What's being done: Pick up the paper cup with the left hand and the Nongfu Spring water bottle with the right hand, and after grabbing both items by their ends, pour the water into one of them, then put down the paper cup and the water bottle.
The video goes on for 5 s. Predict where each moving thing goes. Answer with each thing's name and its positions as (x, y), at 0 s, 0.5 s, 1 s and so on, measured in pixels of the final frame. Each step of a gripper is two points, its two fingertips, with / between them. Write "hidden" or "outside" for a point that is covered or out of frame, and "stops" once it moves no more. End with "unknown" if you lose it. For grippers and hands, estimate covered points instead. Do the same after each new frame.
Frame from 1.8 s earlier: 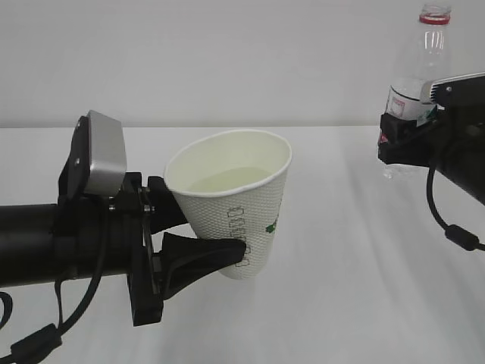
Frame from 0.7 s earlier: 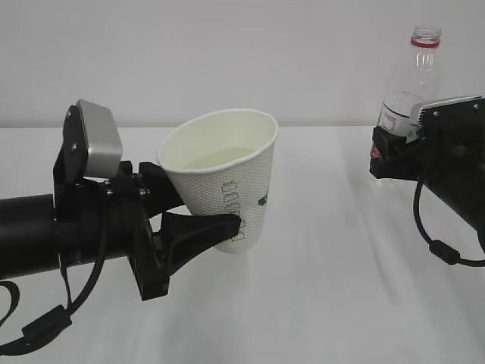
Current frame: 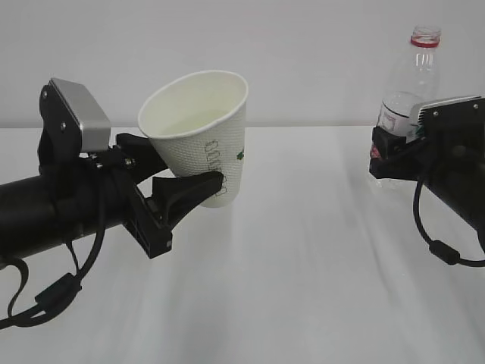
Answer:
white paper cup: (199, 136) (180, 120) (145, 107) (109, 98) (72, 95) (45, 96) (21, 103) (3, 108) (11, 123) (20, 134) (31, 134)
robot's left gripper: (191, 152)/(214, 176) (172, 137)/(198, 157) (145, 129)/(172, 146) (98, 117)/(127, 128) (63, 114)/(93, 122) (28, 116)/(59, 120) (11, 122)/(42, 122) outside/(22, 128) (3, 151)/(33, 150) (12, 157)/(41, 156) (24, 158)/(51, 157)
robot's right gripper: (380, 135)/(411, 129) (380, 136)/(410, 129) (380, 136)/(410, 129) (380, 133)/(410, 126) (380, 133)/(410, 126) (380, 133)/(410, 126) (380, 133)/(410, 126) (377, 133)/(407, 126) (371, 135)/(401, 127) (377, 133)/(407, 126) (377, 133)/(407, 126)

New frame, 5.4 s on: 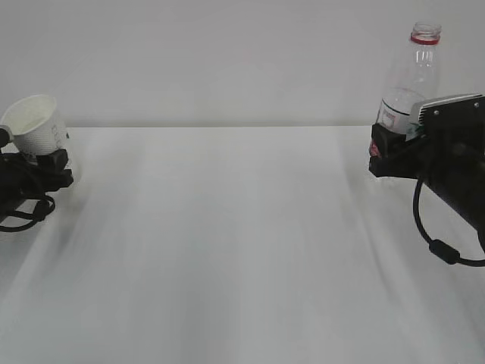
white paper cup: (39, 135) (50, 139) (53, 140) stops
robot's left gripper: (32, 155)/(58, 154) (42, 159)/(67, 158) (43, 160)/(67, 158) (35, 165)/(74, 162) (25, 177)/(66, 174) (7, 172)/(50, 170) outside/(26, 166) outside outside outside outside

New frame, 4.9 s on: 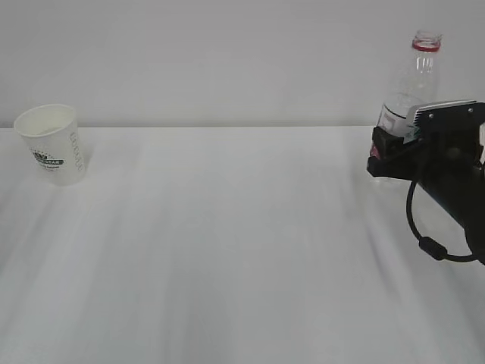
clear water bottle with red label: (405, 113) (392, 120) (386, 123) stops
robot's right gripper: (380, 137)/(410, 132) (369, 141)/(397, 136) (365, 142)/(392, 137) (359, 144)/(399, 137) (364, 150)/(405, 143) (376, 144)/(419, 136) (392, 141)/(438, 133) (416, 110)/(466, 102) (437, 82)/outside (458, 66)/outside (483, 54)/outside

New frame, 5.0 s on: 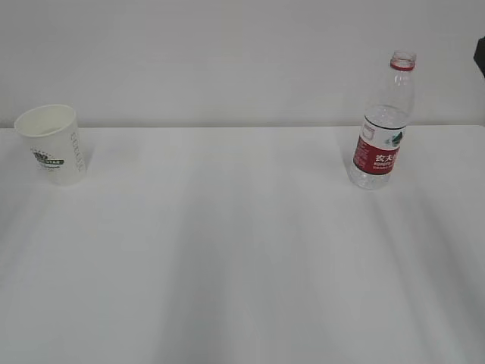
robot's right gripper: (483, 54)/outside outside outside outside outside outside outside outside outside stops

